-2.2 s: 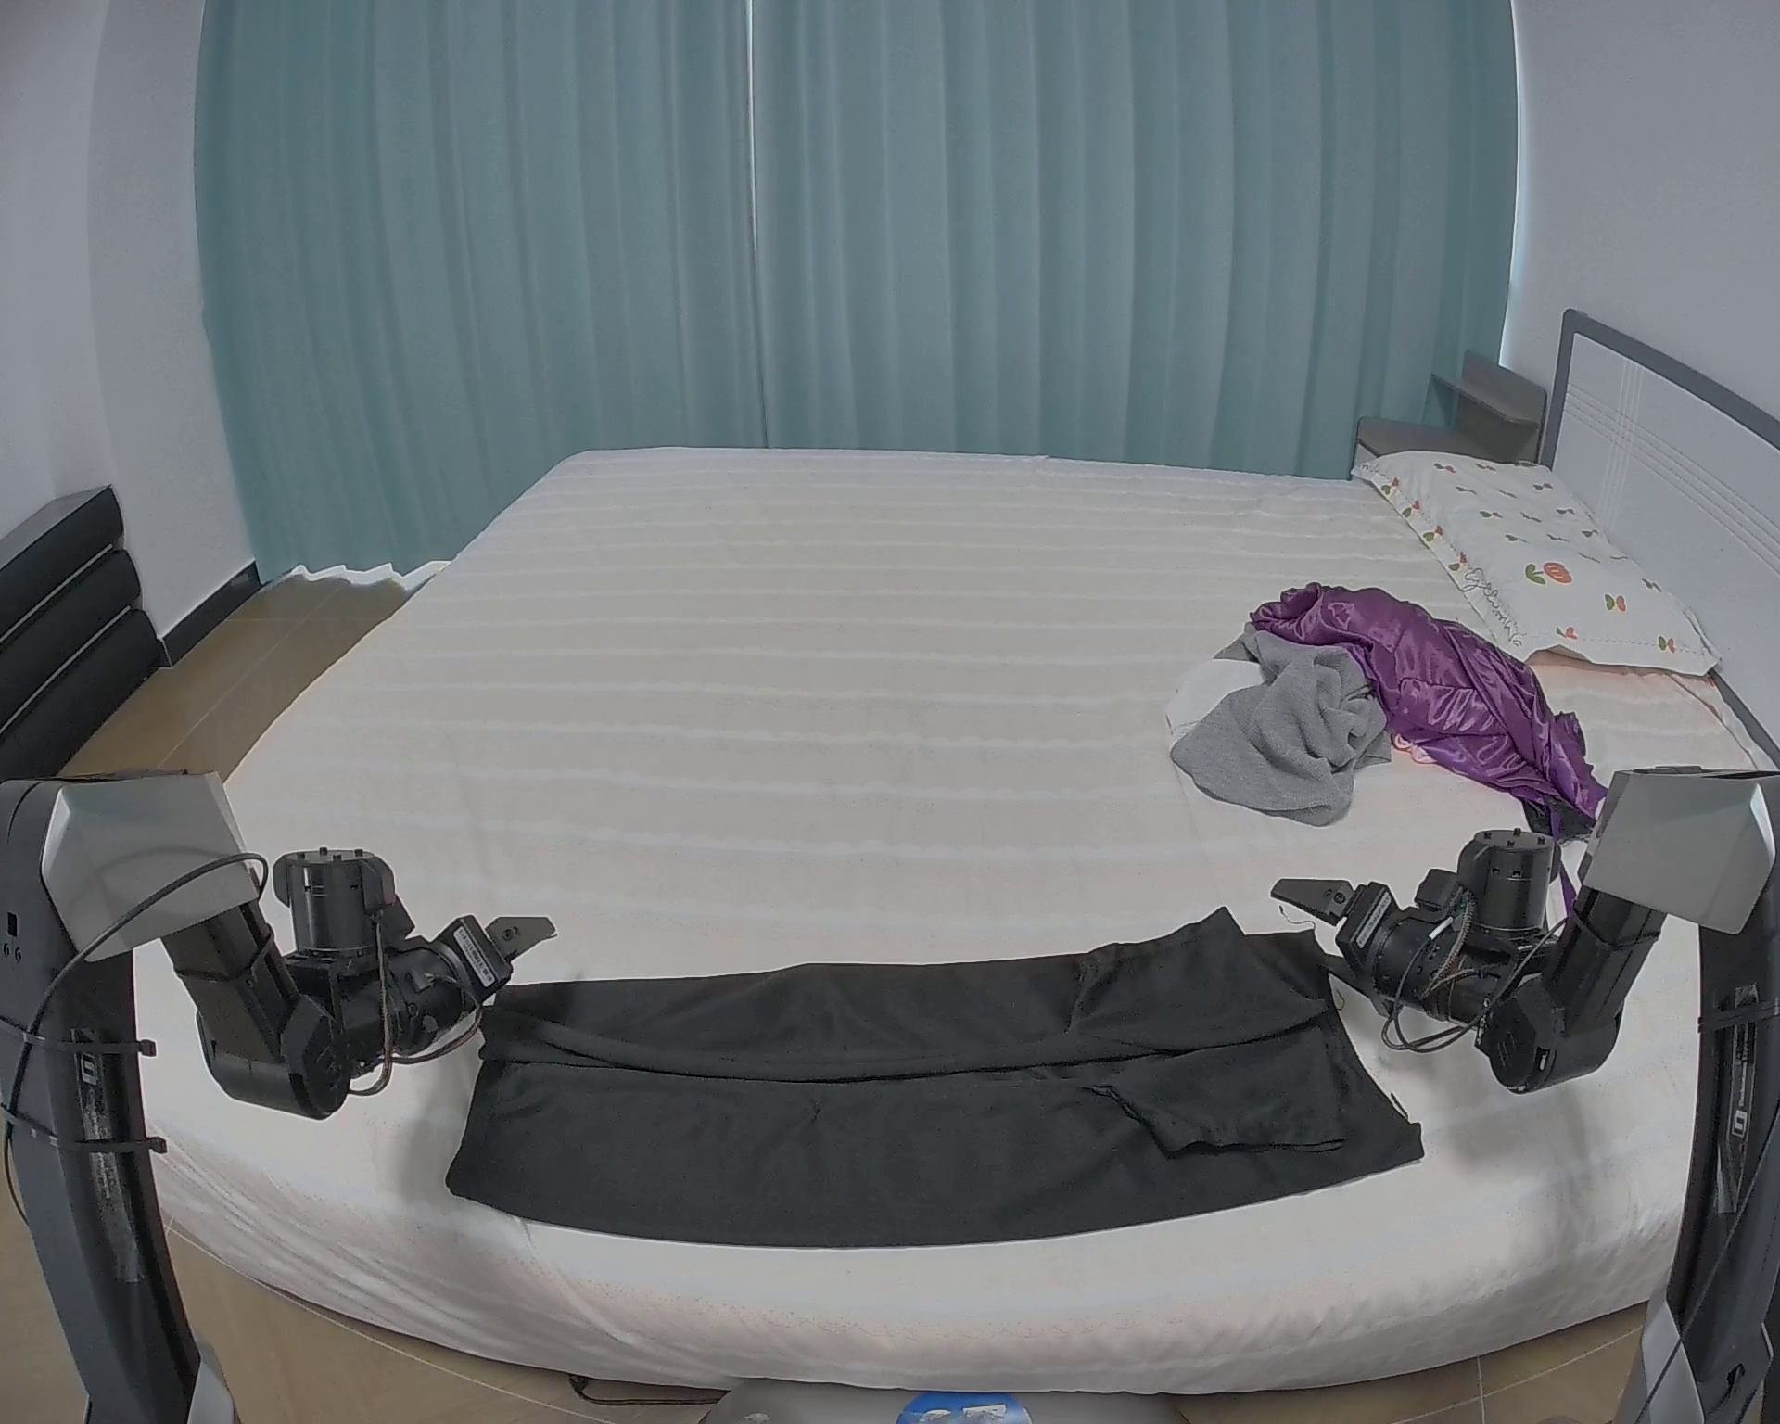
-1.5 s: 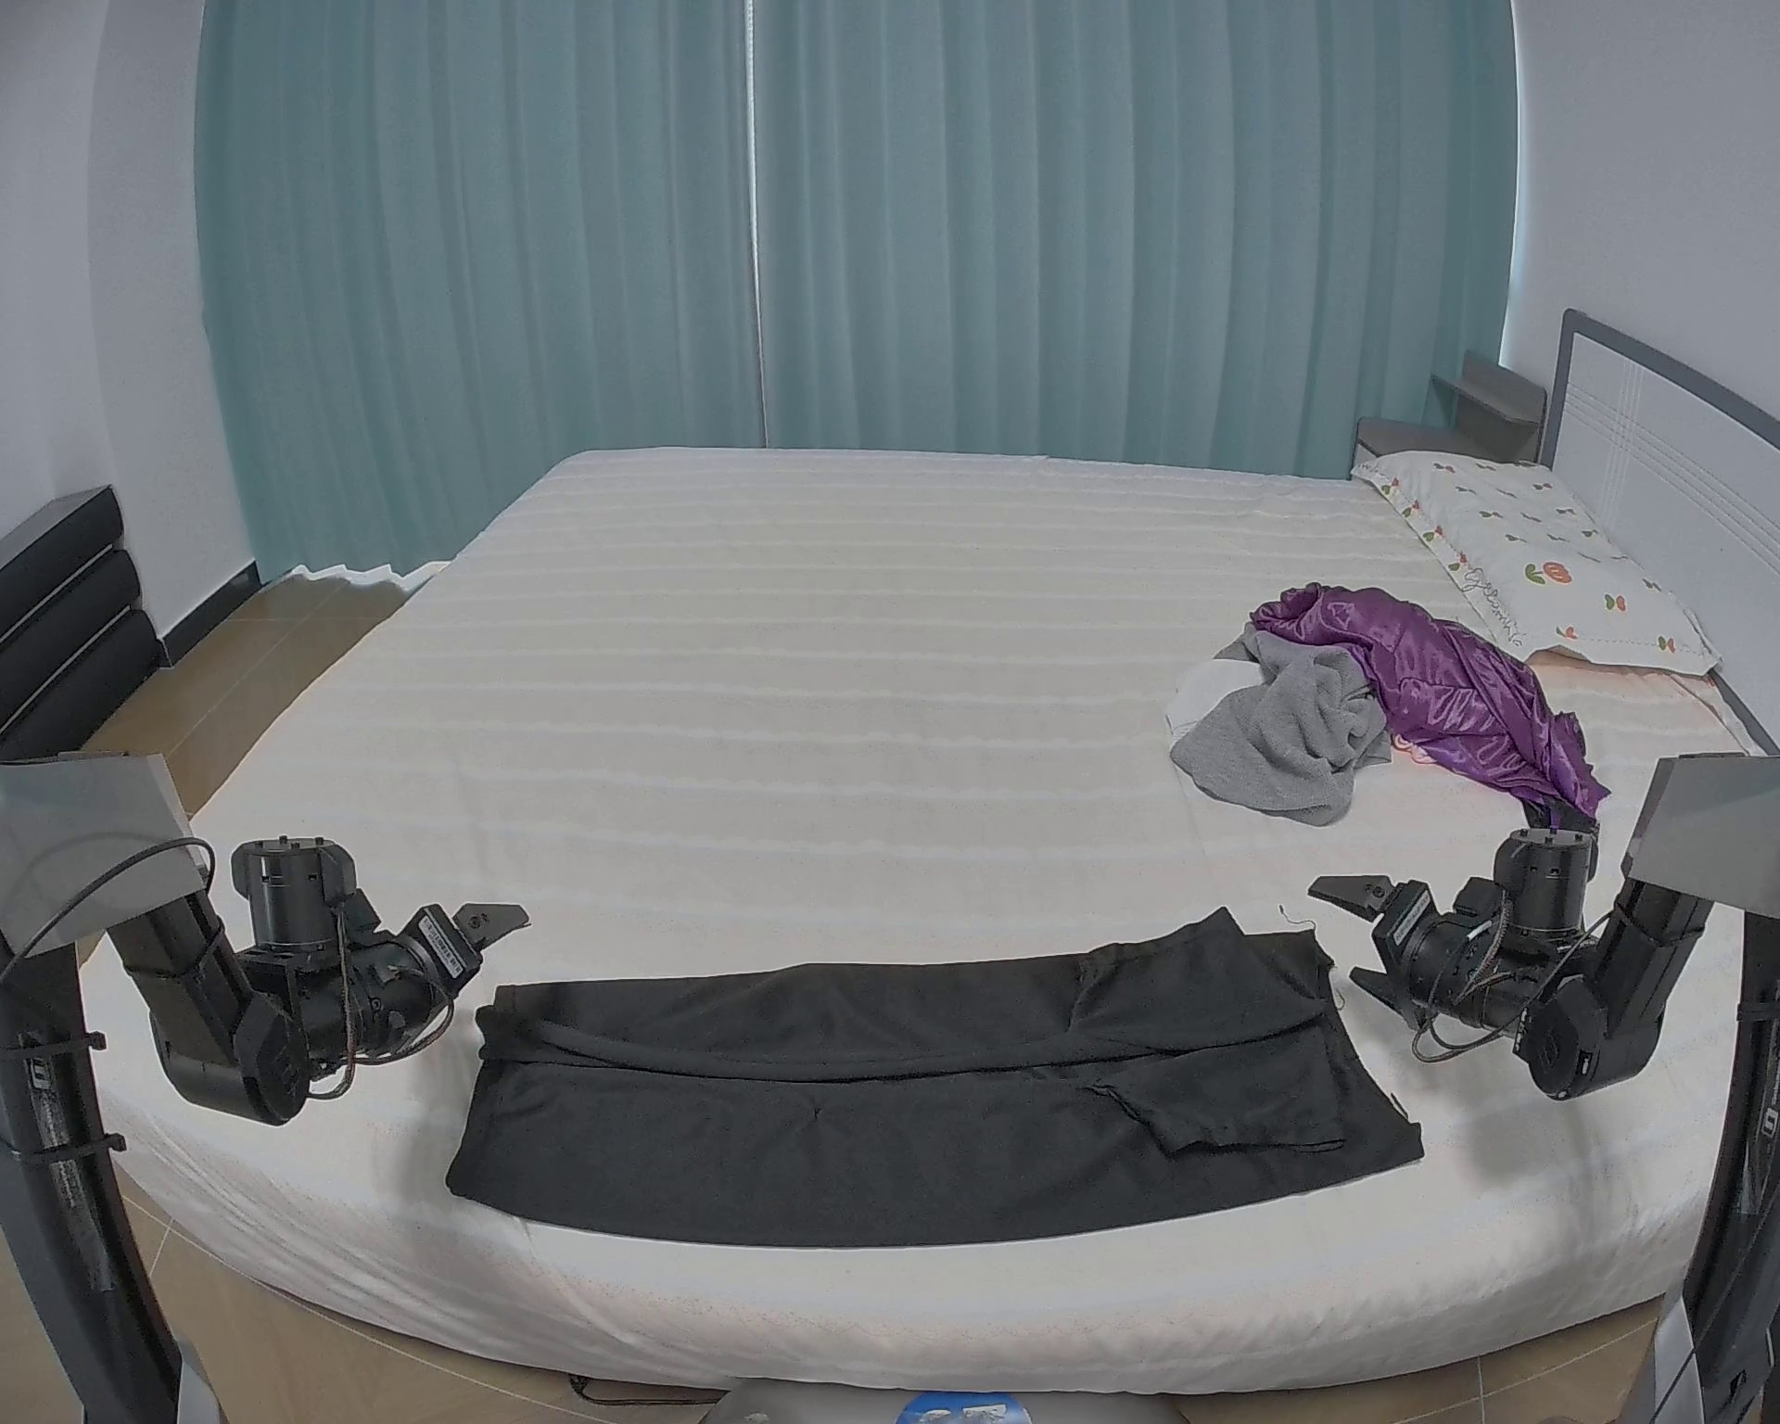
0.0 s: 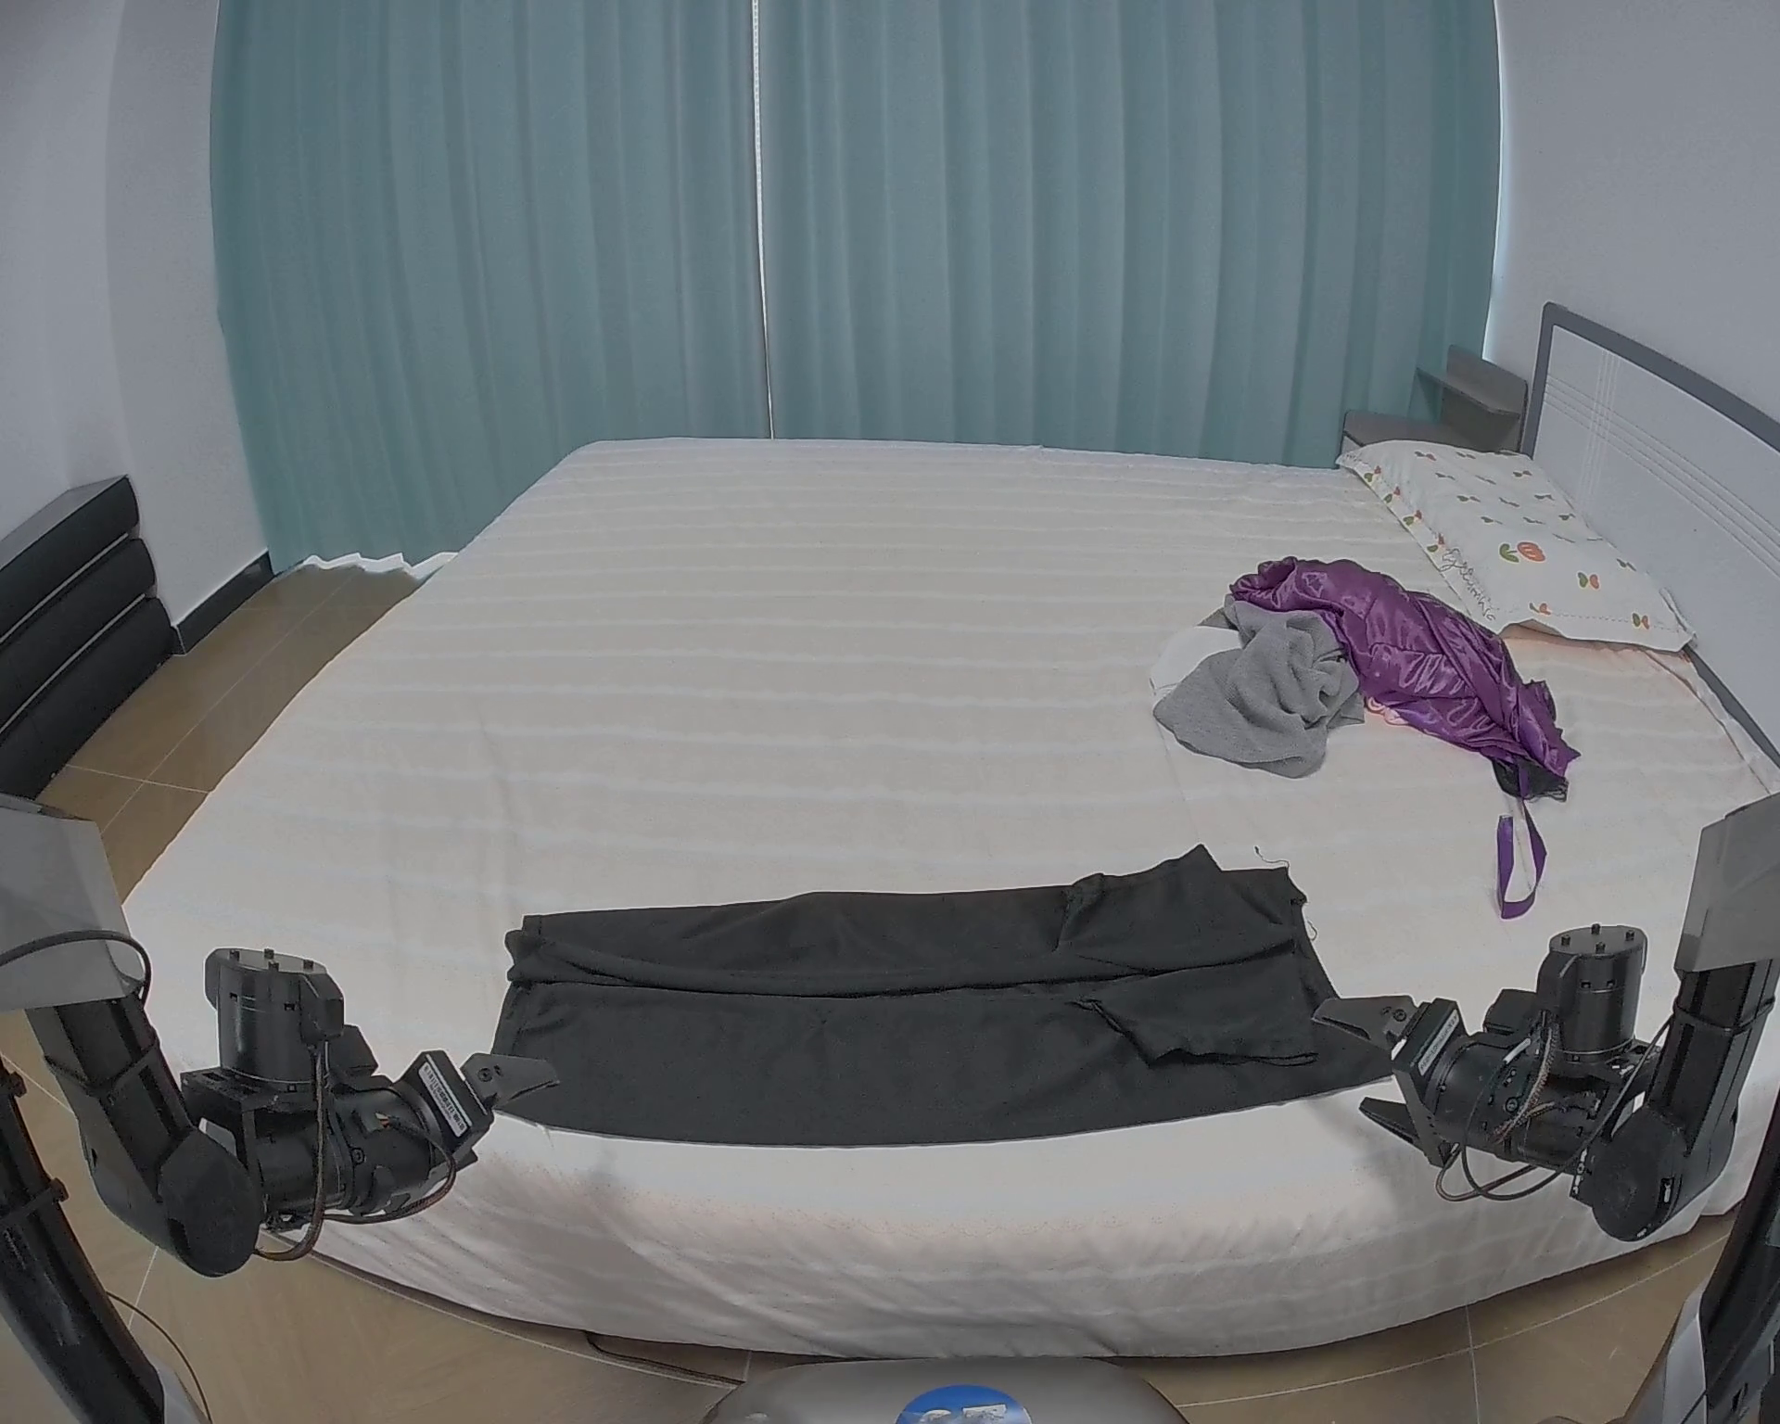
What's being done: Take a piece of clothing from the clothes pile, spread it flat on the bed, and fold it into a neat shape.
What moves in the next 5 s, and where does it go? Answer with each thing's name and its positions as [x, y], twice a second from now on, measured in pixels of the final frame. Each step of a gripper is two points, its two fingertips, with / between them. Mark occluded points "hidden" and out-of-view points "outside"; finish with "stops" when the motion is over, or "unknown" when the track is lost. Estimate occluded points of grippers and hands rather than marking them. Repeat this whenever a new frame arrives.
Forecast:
robot's left gripper: [469, 1147]/[546, 1071] [478, 1138]/[558, 1064] [489, 1128]/[568, 1054] [492, 1122]/[571, 1049] [487, 1114]/[561, 1034] [488, 1115]/[566, 1033] [489, 1108]/[565, 1028] [515, 1067]/[519, 1062] [511, 1055]/[516, 1050] [510, 1051]/[514, 1046] [487, 1016]/[491, 1011]
robot's right gripper: [1324, 1013]/[1367, 1103] [1311, 1029]/[1359, 1117] [1298, 1046]/[1349, 1130] [1292, 1057]/[1345, 1140] [1292, 1058]/[1345, 1141] [1292, 1058]/[1345, 1141] [1290, 1058]/[1343, 1142] [1291, 1047]/[1346, 1130] [1269, 1026]/[1329, 1107] [1297, 1042]/[1300, 1047] [1315, 1038]/[1318, 1043]

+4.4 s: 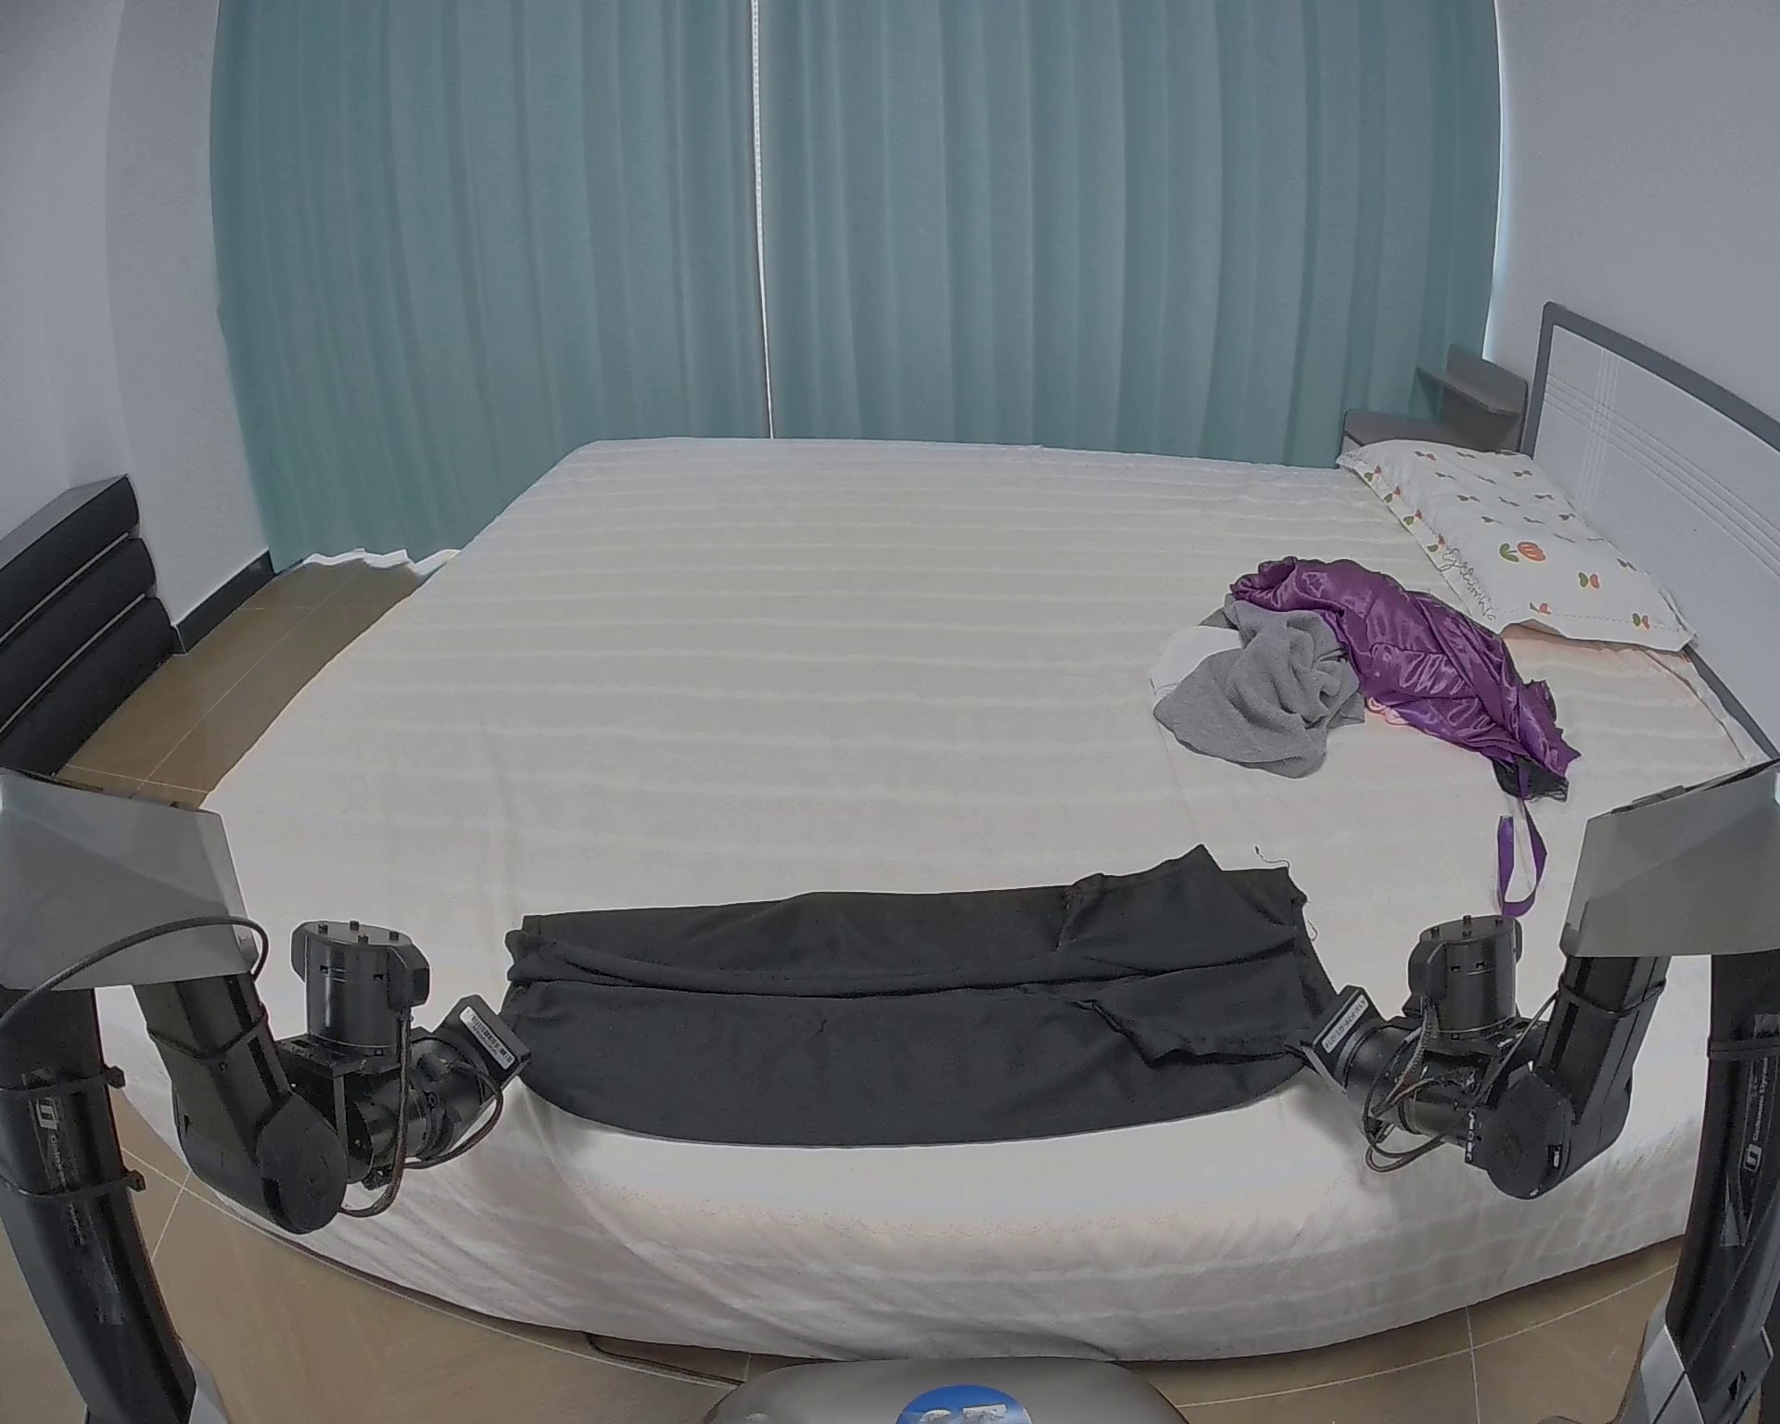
black garment: [926, 1010] [929, 1011] [931, 1012] [933, 1021] [934, 1029] [941, 1029] [970, 1030] [994, 1036] [994, 1039] [970, 1045] [963, 1090]
robot's left gripper: [511, 1052]/[515, 1047] [492, 1023]/[496, 1018] [474, 1016]/[478, 1011] [479, 1062]/[483, 1058] [441, 1103]/[521, 1026] [432, 1059]/[507, 975] [434, 1056]/[504, 969] [441, 1056]/[512, 968] [472, 1066]/[545, 978] [479, 1066]/[552, 978] [486, 1046]/[561, 959]
robot's right gripper: [1293, 1042]/[1298, 1050] [1312, 1039]/[1316, 1044] [1322, 1057]/[1325, 1062] [1314, 1100]/[1318, 1105] [1299, 1052]/[1368, 1130] [1401, 951]/[1458, 1039] [1397, 948]/[1452, 1037] [1388, 955]/[1444, 1043] [1378, 965]/[1436, 1052] [1375, 968]/[1432, 1054] [1358, 973]/[1416, 1061]

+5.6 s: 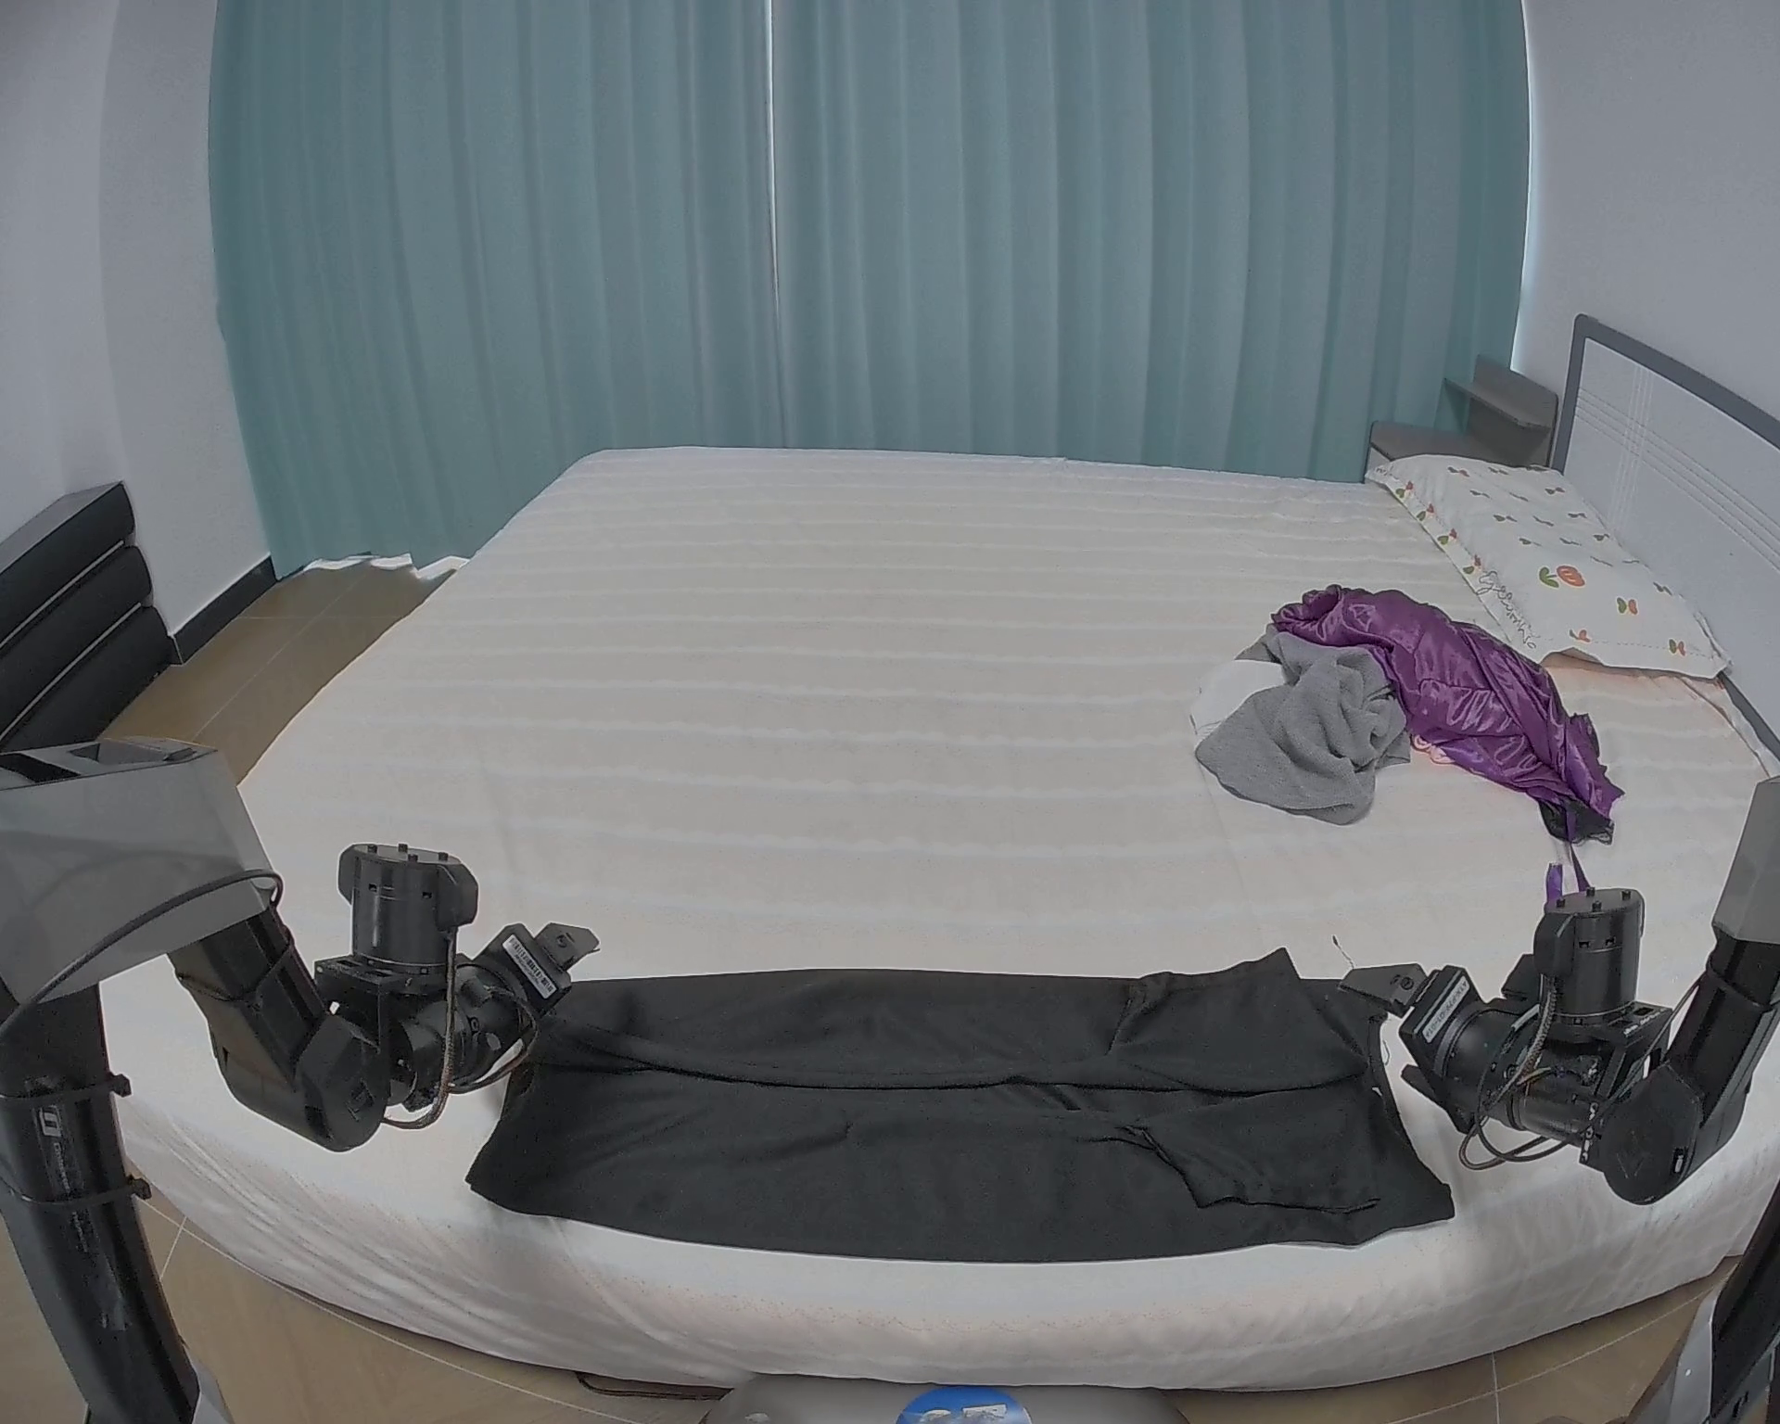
black garment: [962, 1110] [962, 1110] [961, 1110] [960, 1110] [960, 1110] [960, 1110] [960, 1110] [958, 1107] [957, 1105] [957, 1086] [957, 1056]
robot's left gripper: [505, 1020]/[588, 940] [544, 994]/[549, 990] [527, 953]/[532, 949] [522, 957]/[527, 952] [521, 958]/[526, 953] [521, 960]/[526, 955] [522, 962]/[526, 957] [522, 962]/[526, 958] [518, 956]/[523, 951] [516, 826]/[520, 821] [507, 813]/[511, 808]
robot's right gripper: [1349, 984]/[1407, 1071] [1344, 988]/[1403, 1074] [1312, 969]/[1369, 1060] [1283, 988]/[1346, 1076] [1298, 985]/[1362, 1073] [1301, 1000]/[1366, 1088] [1316, 1002]/[1382, 1089] [1337, 1054]/[1343, 1061] [1342, 1021]/[1345, 1026] [1350, 872]/[1353, 877] [1347, 839]/[1350, 844]

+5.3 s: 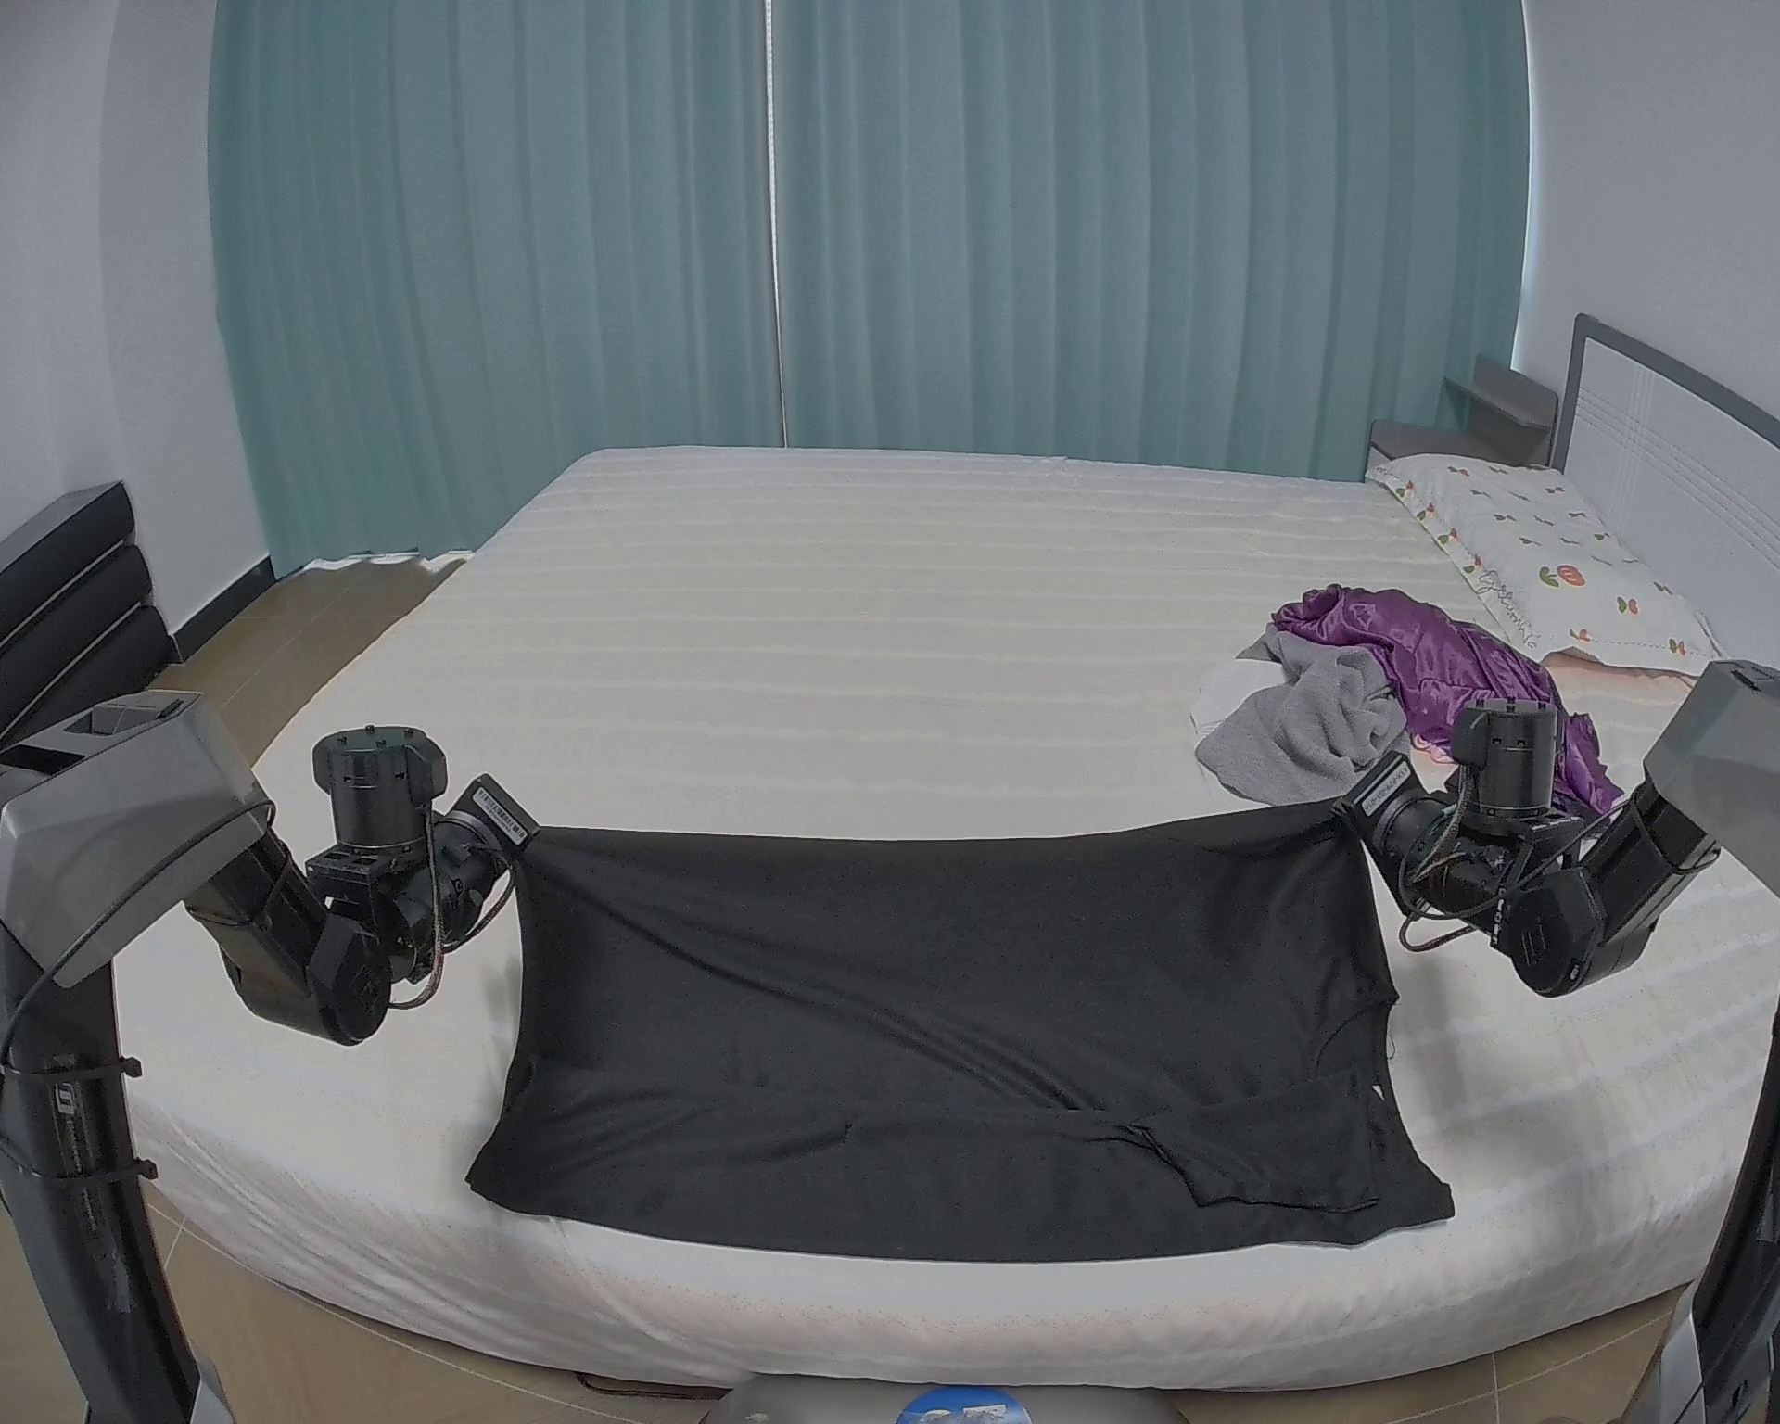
black garment: [957, 1037] [957, 1066] [957, 1095] stops
robot's left gripper: [503, 821]/[507, 816] [508, 825]/[512, 820] [502, 914]/[507, 909] [498, 1003]/[502, 999] [460, 1050]/[548, 987] [507, 980]/[591, 917] [511, 997]/[596, 942] [543, 966]/[549, 962] [538, 954]/[542, 950] [507, 987]/[578, 921] [479, 979]/[545, 901]
robot's right gripper: [1345, 810]/[1348, 815] [1349, 806]/[1352, 811] [1358, 921]/[1362, 925] [1350, 1028]/[1354, 1032] [1316, 993]/[1384, 1061] [1328, 930]/[1380, 1017] [1338, 948]/[1387, 1036] [1339, 956]/[1387, 1045] [1335, 949]/[1383, 1037] [1296, 929]/[1349, 1009] [1254, 951]/[1319, 1006]

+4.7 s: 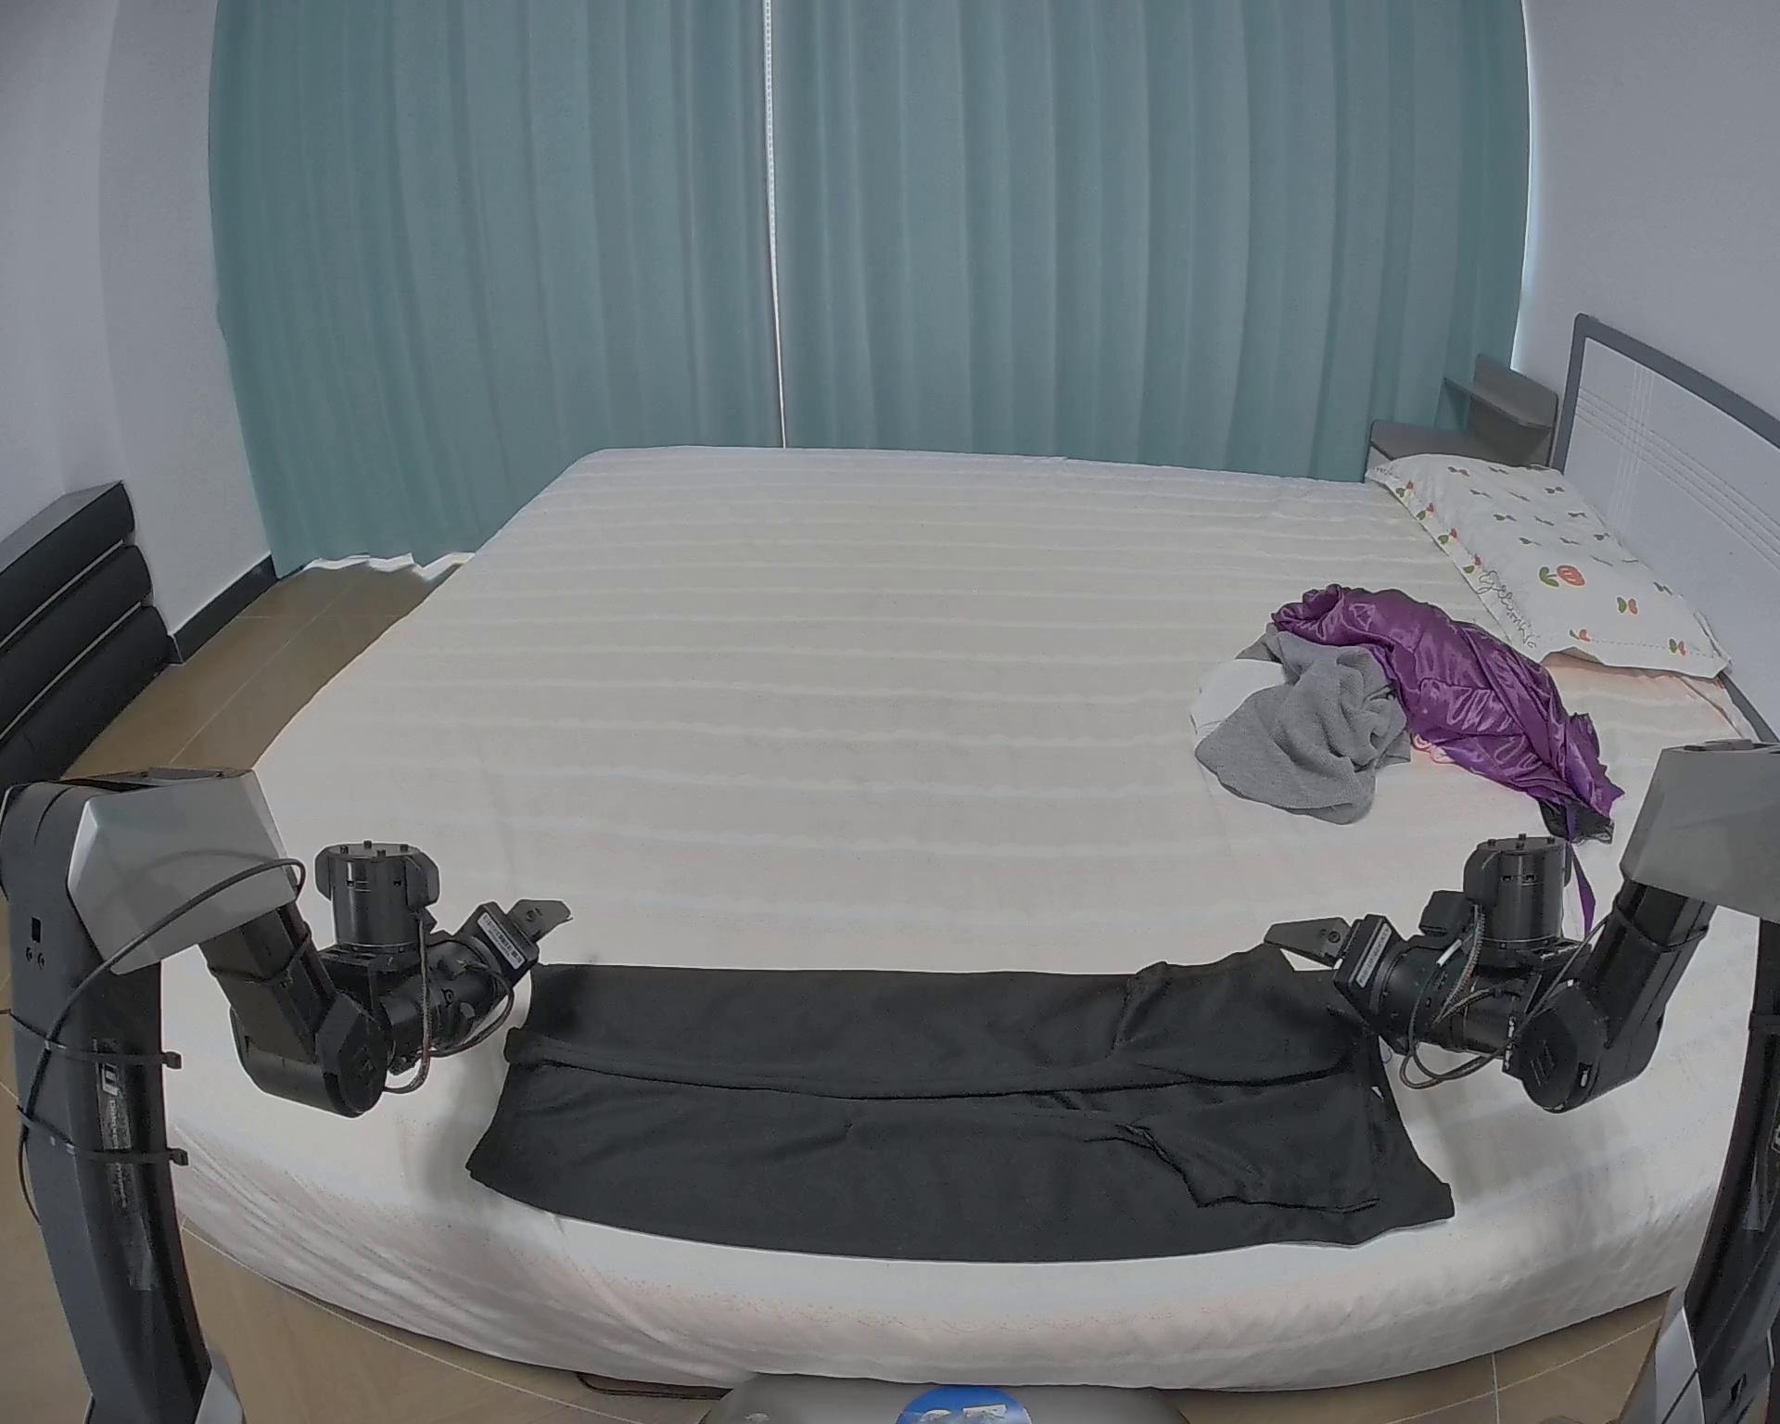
black garment: [957, 1107] [957, 1107] [957, 1107] [959, 1109] [960, 1098] [960, 1068] stops
robot's left gripper: [493, 985]/[560, 910] [478, 979]/[544, 901] [478, 978]/[545, 901] [475, 981]/[543, 904] [471, 1015]/[544, 935] [481, 1026]/[554, 946] [501, 1019]/[577, 946] [503, 1006]/[591, 942] [522, 987]/[617, 948] [528, 1003]/[623, 965] [539, 1016]/[635, 979]
robot's right gripper: [1271, 937]/[1333, 1002] [1256, 965]/[1319, 1013] [1309, 1005]/[1312, 1008] [1287, 982]/[1350, 1032] [1373, 971]/[1422, 1044] [1397, 974]/[1427, 1066] [1385, 997]/[1415, 1087] [1379, 1010]/[1411, 1100] [1363, 1021]/[1396, 1109] stops

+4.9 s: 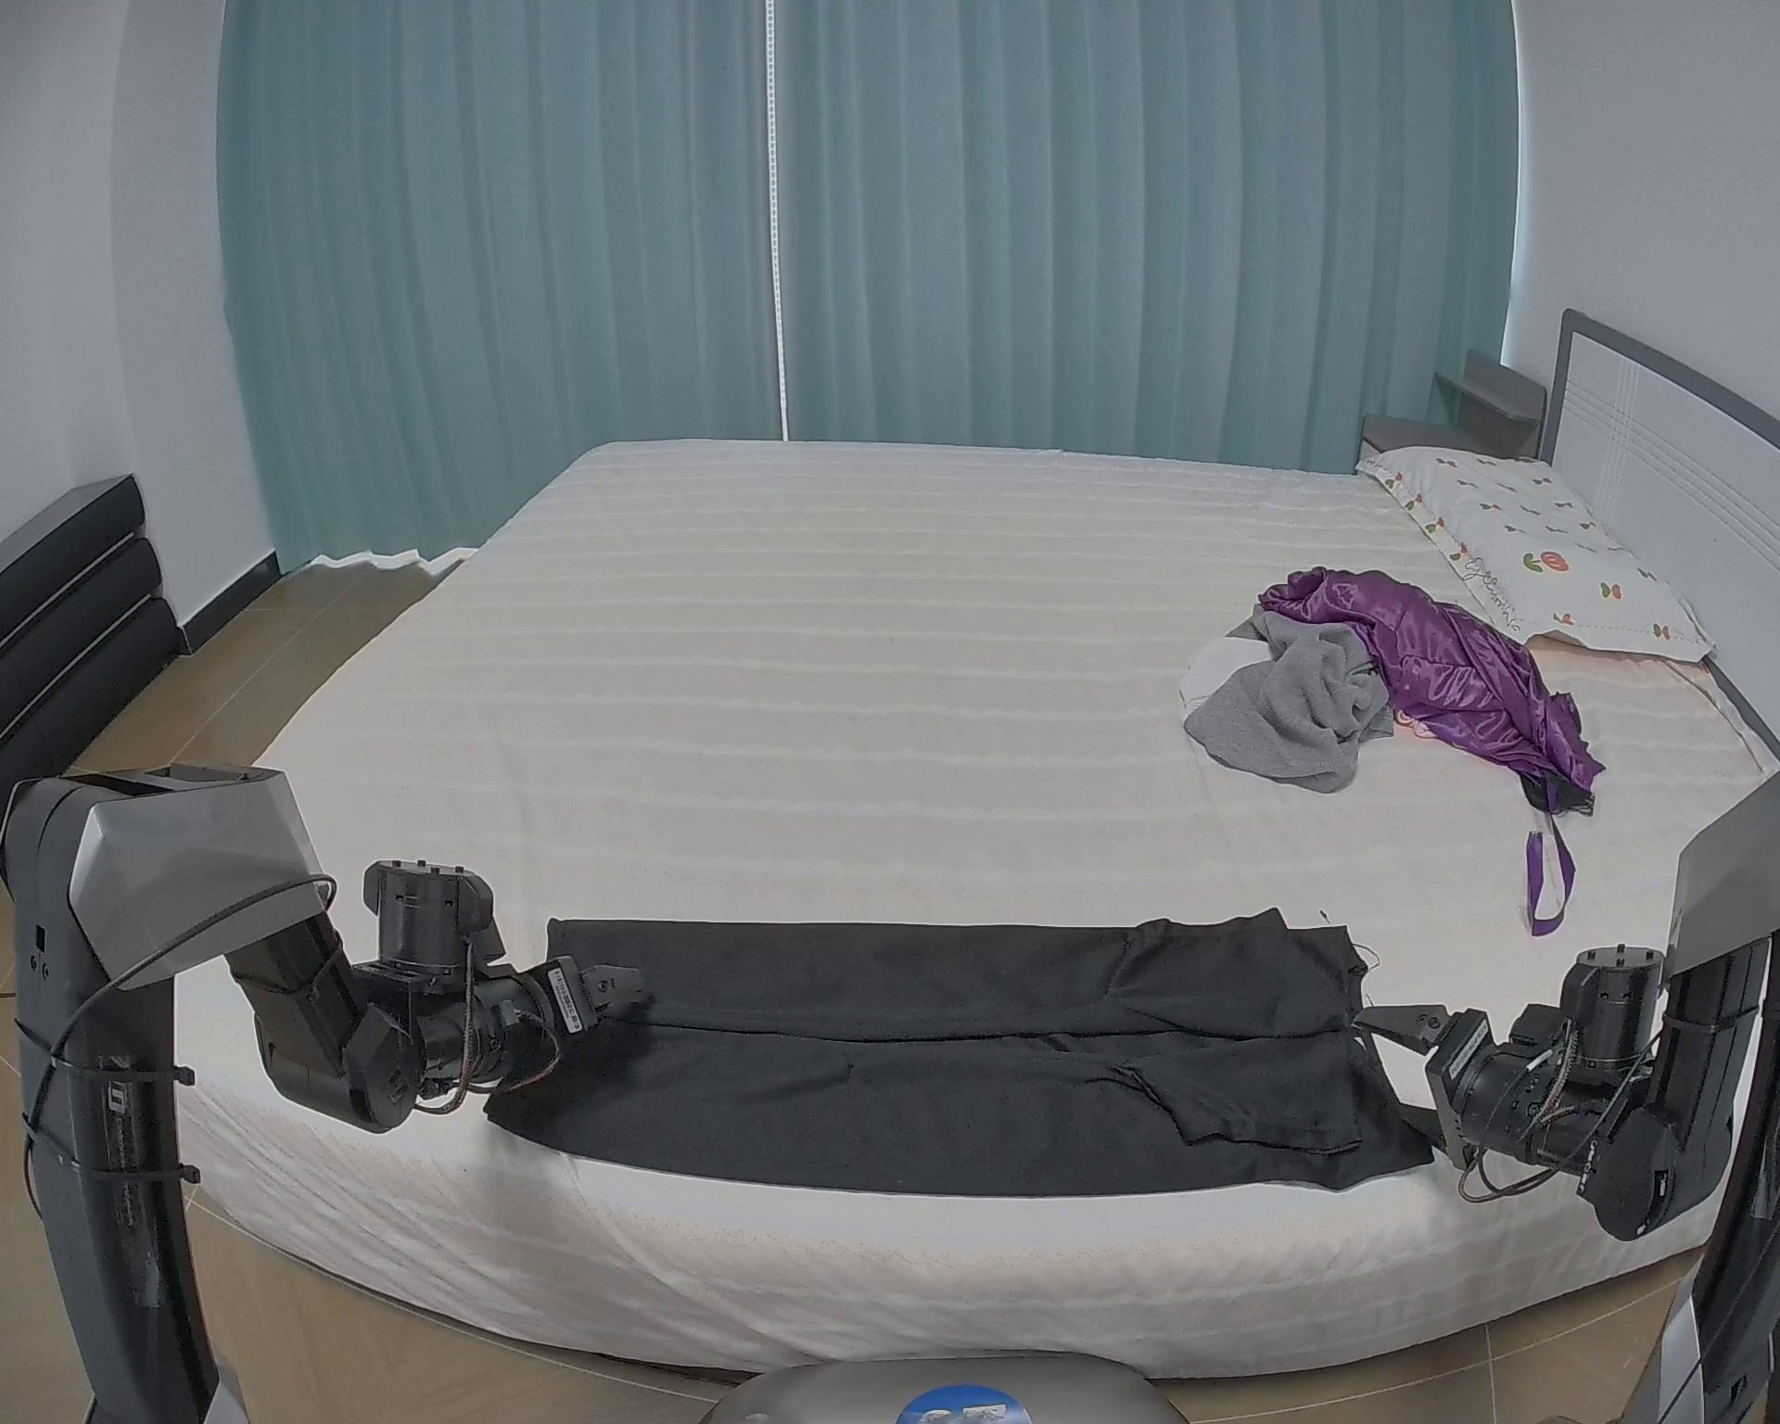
black garment: [960, 1054] [960, 1054] [960, 1054] [962, 1054] [960, 1018] [957, 1010] [901, 1015] [846, 1022] [772, 1030] [732, 1038] [701, 1047]
robot's left gripper: [538, 1013]/[634, 977] [583, 1010]/[591, 1007] [573, 995]/[582, 991] [573, 987]/[581, 984] [575, 964]/[583, 960] [581, 955]/[589, 951] [585, 926]/[593, 921] [622, 901]/[631, 896] [711, 905]/[721, 901] [769, 916]/[780, 912] [763, 977]/[887, 941]

